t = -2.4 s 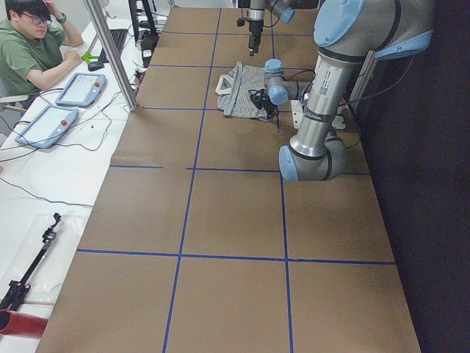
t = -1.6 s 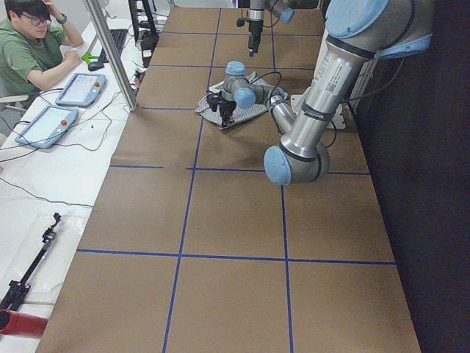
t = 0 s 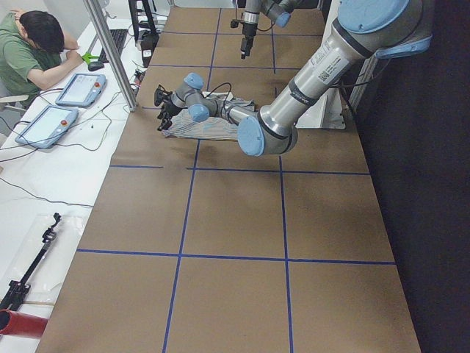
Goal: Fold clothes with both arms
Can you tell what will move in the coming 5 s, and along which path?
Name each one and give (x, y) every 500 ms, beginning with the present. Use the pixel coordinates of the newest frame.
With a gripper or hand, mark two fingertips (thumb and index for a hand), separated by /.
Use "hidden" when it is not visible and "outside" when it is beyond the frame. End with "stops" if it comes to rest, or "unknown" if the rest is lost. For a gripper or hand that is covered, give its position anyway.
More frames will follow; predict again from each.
hand (wristwatch) on the left: (20, 16)/(13, 12) (21, 17)/(14, 13) (23, 17)/(15, 13) (24, 18)/(16, 14) (24, 18)/(16, 14) (24, 18)/(17, 15) (31, 17)/(24, 14) (44, 17)/(37, 14) (47, 15)/(40, 12) (44, 12)/(37, 8) (41, 10)/(34, 5)
robot's left gripper: (159, 130)/(160, 120) (170, 134)/(171, 120) (186, 145)/(188, 130) (199, 154)/(202, 139) stops
robot's right gripper: (243, 60)/(247, 57) (237, 68)/(239, 63) (236, 87)/(236, 78) (238, 103)/(238, 93) (243, 106)/(242, 95) (246, 108)/(244, 96) (246, 107)/(244, 95) (243, 102)/(241, 89) (242, 93)/(239, 81) (238, 98)/(235, 86) (243, 105)/(239, 92)

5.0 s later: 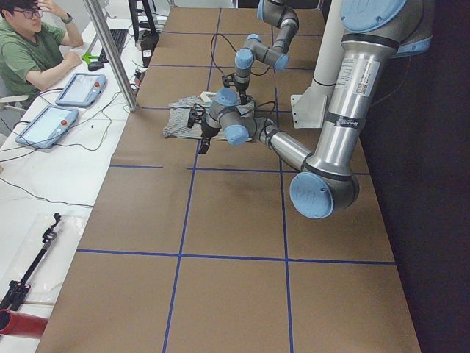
robot's right gripper: (242, 105)/(238, 92) (244, 105)/(240, 92) (241, 96)/(236, 83) (239, 84)/(235, 72) (226, 93)/(222, 81) (218, 104)/(214, 91) (218, 104)/(213, 92) (209, 93)/(204, 81) (200, 75)/(194, 64) (193, 77)/(188, 65) (186, 92)/(182, 80)

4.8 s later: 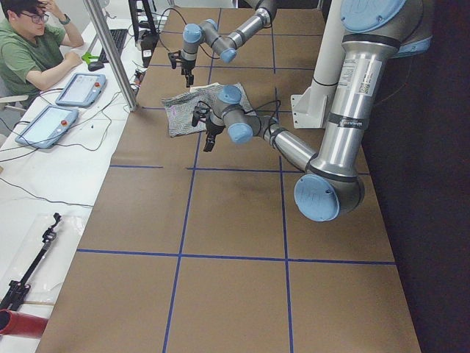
hand (wristwatch) on the left: (44, 10)/(37, 4) (44, 9)/(37, 4) (43, 9)/(37, 4) (49, 19)/(43, 15) (56, 33)/(51, 31) (63, 48)/(59, 47) (64, 50)/(60, 50) (64, 50)/(60, 49) stops
robot's left gripper: (205, 151)/(208, 135) (204, 151)/(206, 136) (204, 152)/(206, 137) (204, 152)/(206, 136) (206, 148)/(207, 132) (231, 128)/(226, 113) (254, 119)/(244, 108) (260, 120)/(249, 111) (263, 122)/(253, 113) (262, 121)/(253, 113) (259, 121)/(250, 113)
robot's right gripper: (188, 87)/(183, 76) (184, 99)/(180, 87) (183, 102)/(179, 90) (177, 94)/(174, 81) (174, 85)/(171, 73) (189, 74)/(188, 65) (204, 64)/(203, 57) stops

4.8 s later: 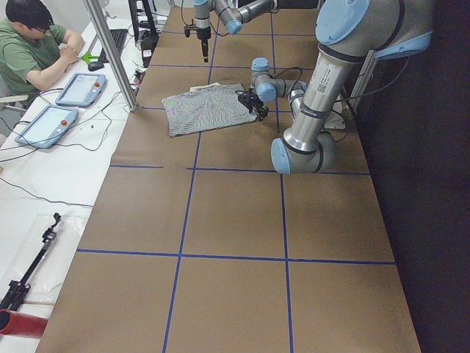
robot's left gripper: (260, 121)/(251, 113) (258, 121)/(249, 113) (255, 119)/(252, 117) (254, 119)/(254, 118) (258, 119)/(258, 119) (259, 122)/(259, 122) (259, 126)/(259, 126) (259, 125)/(259, 125) stops
robot's right gripper: (206, 63)/(206, 56) (207, 63)/(206, 56) (207, 63)/(207, 56) (207, 63)/(207, 56) (217, 67)/(220, 61) (236, 80)/(243, 74) (246, 92)/(254, 85) (242, 99)/(251, 92) stops

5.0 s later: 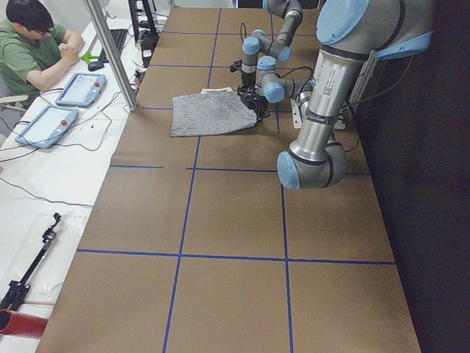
striped polo shirt: (214, 113) (214, 113) (214, 113) (215, 113) (220, 113) (225, 112) (224, 112) (218, 113) (211, 112) (205, 111) (204, 110)
robot's left gripper: (258, 122)/(258, 122) (258, 122)/(258, 122) (258, 122)/(258, 122) (258, 122)/(258, 121) (266, 119)/(265, 119) (271, 116)/(271, 116) (255, 111)/(254, 110) (234, 115)/(234, 115) (213, 119)/(212, 118) (176, 137)/(172, 129) (173, 142)/(167, 128)
robot's right gripper: (242, 100)/(250, 94) (244, 100)/(248, 97) (245, 99)/(245, 99) (245, 97)/(246, 97) (254, 93)/(254, 93) (260, 93)/(261, 93) (246, 88)/(246, 88) (231, 93)/(231, 92) (213, 94)/(213, 93) (187, 93)/(191, 90) (179, 87)/(188, 81)

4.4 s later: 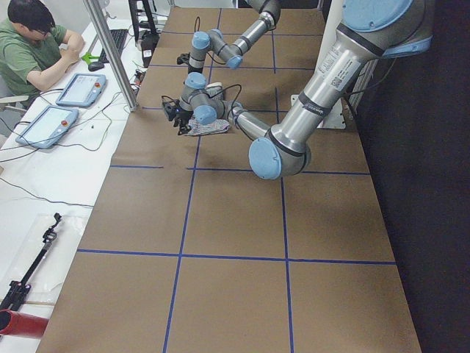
robot's left gripper: (181, 134)/(177, 127) (172, 142)/(166, 127) (176, 147)/(172, 131) (176, 149)/(172, 133) (176, 150)/(172, 134) (176, 150)/(172, 134) (179, 143)/(175, 127) (185, 135)/(182, 121) (190, 130)/(188, 122) (189, 131)/(187, 125) (187, 131)/(185, 121)
robot's right gripper: (191, 94)/(192, 93) (179, 88)/(188, 82) (191, 90)/(197, 82) (206, 105)/(206, 93) (196, 108)/(195, 95) (179, 97)/(178, 84) (172, 91)/(171, 79) (174, 82)/(174, 72) (177, 76)/(178, 66) stops

